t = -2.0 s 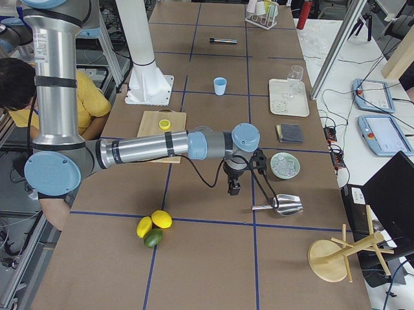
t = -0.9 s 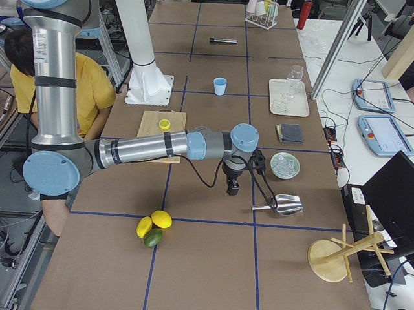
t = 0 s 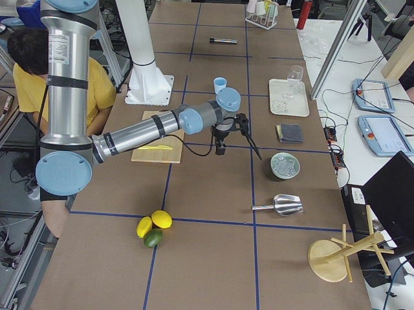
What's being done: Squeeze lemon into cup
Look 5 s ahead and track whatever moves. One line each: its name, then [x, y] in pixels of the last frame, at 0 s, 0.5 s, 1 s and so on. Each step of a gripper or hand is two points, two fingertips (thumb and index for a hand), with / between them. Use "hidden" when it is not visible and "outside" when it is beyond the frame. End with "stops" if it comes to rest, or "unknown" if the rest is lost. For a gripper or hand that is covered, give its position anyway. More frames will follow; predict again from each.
yellow lemon slice: hidden [164, 123] [164, 123] [164, 123] [164, 123] [164, 123] [164, 123] [166, 123] [168, 122] [170, 118] [172, 115]
hand on the left: outside outside outside outside [61, 155]/[60, 161] [61, 153]/[60, 159] [61, 152]/[61, 157] [46, 104]/[43, 101] [38, 77]/[33, 71] [47, 104]/[44, 104] [57, 132]/[56, 137]
robot's right gripper: [214, 135]/[217, 152] [192, 113]/[192, 129] [170, 111]/[167, 125] [167, 117]/[163, 130] [167, 116]/[164, 129] [168, 117]/[165, 129] [168, 119]/[165, 129] [168, 120]/[166, 128] [169, 120]/[168, 126] [170, 118]/[168, 124] [173, 112]/[171, 118]

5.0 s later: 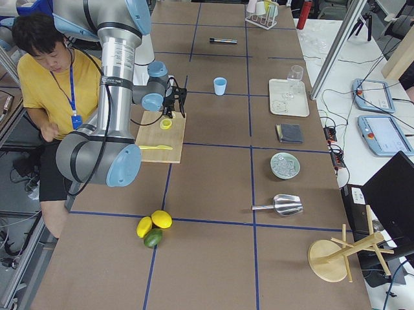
yellow lemon slice: [172, 115] [187, 100] [202, 85] [214, 77] [220, 76] [223, 76] hidden hidden hidden hidden hidden
hand on the left: [57, 132]/[56, 137] [61, 143]/[59, 148] [64, 154]/[63, 159] [67, 160]/[65, 165] stops
robot's left gripper: outside outside outside outside outside outside outside outside [234, 12]/[232, 17] [234, 28]/[233, 33] [233, 35]/[232, 40]
robot's right gripper: [173, 112]/[171, 118] [187, 95]/[185, 102] [203, 78]/[201, 85] [216, 73]/[214, 79] [222, 72]/[220, 78] [224, 76]/[221, 82] [224, 75]/[220, 84] [224, 73]/[219, 85] [225, 84]/[221, 97] [228, 102]/[225, 116] [227, 105]/[224, 119]

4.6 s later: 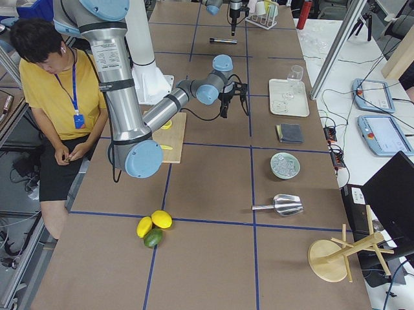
metal muddler with black tip: [223, 41] [223, 41] [223, 41] [223, 41] [223, 41] [225, 38] [226, 37] [226, 36] [225, 36] [226, 45] [226, 50]
hand on the right: [70, 156]/[69, 161] [71, 156]/[70, 161] [72, 156]/[72, 162] [72, 156]/[73, 162] [70, 156]/[71, 162] [74, 157]/[75, 163] [75, 159]/[77, 164] [76, 159]/[78, 164] [74, 158]/[76, 163] stops
robot's left gripper: [233, 29]/[233, 35] [233, 35]/[231, 41] [232, 38]/[230, 43] [232, 39]/[230, 43] [231, 41]/[231, 43] [234, 39]/[233, 40] [236, 39]/[234, 40] [236, 36]/[234, 37] [236, 34]/[234, 34] [236, 39]/[233, 39] [235, 44]/[232, 45]
robot's right gripper: [228, 103]/[225, 117] [227, 105]/[224, 119] [227, 105]/[224, 118] [227, 105]/[224, 118] [227, 104]/[224, 118] [227, 103]/[224, 117] [226, 104]/[223, 118] [227, 104]/[224, 118] [227, 104]/[224, 118] [227, 108]/[224, 122] [229, 114]/[225, 128]

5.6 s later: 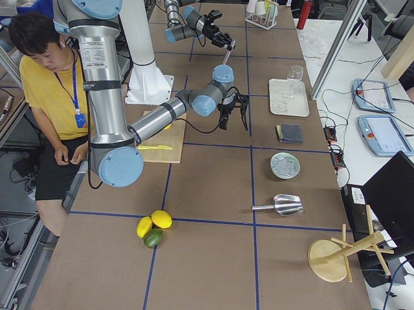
metal muddler with black tip: [227, 56] [226, 62] [225, 67] [224, 72] [224, 74] [223, 75] [224, 72] [225, 66] [227, 61] [231, 56] [235, 51]
robot's left gripper: [234, 47]/[231, 49] [233, 54]/[230, 56] [231, 58]/[229, 60] [230, 64]/[227, 66] [229, 67]/[226, 69] [229, 67]/[226, 69] [229, 67]/[227, 70] [230, 62]/[227, 65] [233, 48]/[230, 50] [237, 41]/[235, 44] [242, 46]/[240, 49]

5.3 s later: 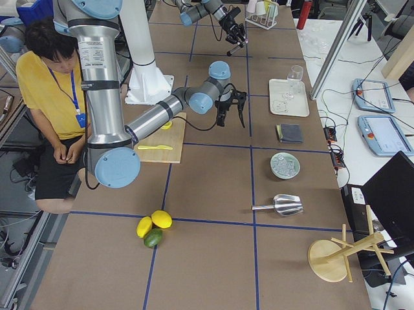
metal muddler with black tip: [237, 48] [231, 40] [228, 38] [225, 37] [224, 37] [224, 38] stops
hand on the left: [65, 158]/[65, 163] [65, 157]/[64, 163] [56, 130]/[53, 129] [47, 99]/[39, 90] [48, 103]/[41, 95] [57, 133]/[54, 132] [63, 154]/[63, 159] stops
robot's left gripper: [245, 44]/[242, 47] [239, 40]/[237, 43] [235, 32]/[234, 34] [233, 36]/[233, 38] [231, 37]/[231, 40] stops

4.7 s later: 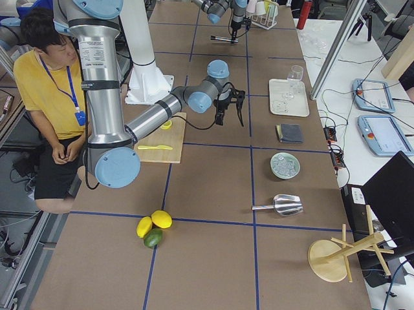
robot's left gripper: [232, 40]/[232, 42] [232, 39]/[232, 43] [238, 31]/[237, 37] [249, 8]/[247, 14] outside/[241, 2] outside outside outside stops
robot's right gripper: [225, 110]/[221, 124] [225, 109]/[221, 124] [225, 107]/[221, 121] [226, 113]/[222, 128] [224, 141]/[223, 158] [222, 172]/[225, 191] [217, 188]/[220, 209] [216, 192]/[218, 214] [219, 191]/[221, 212] stops

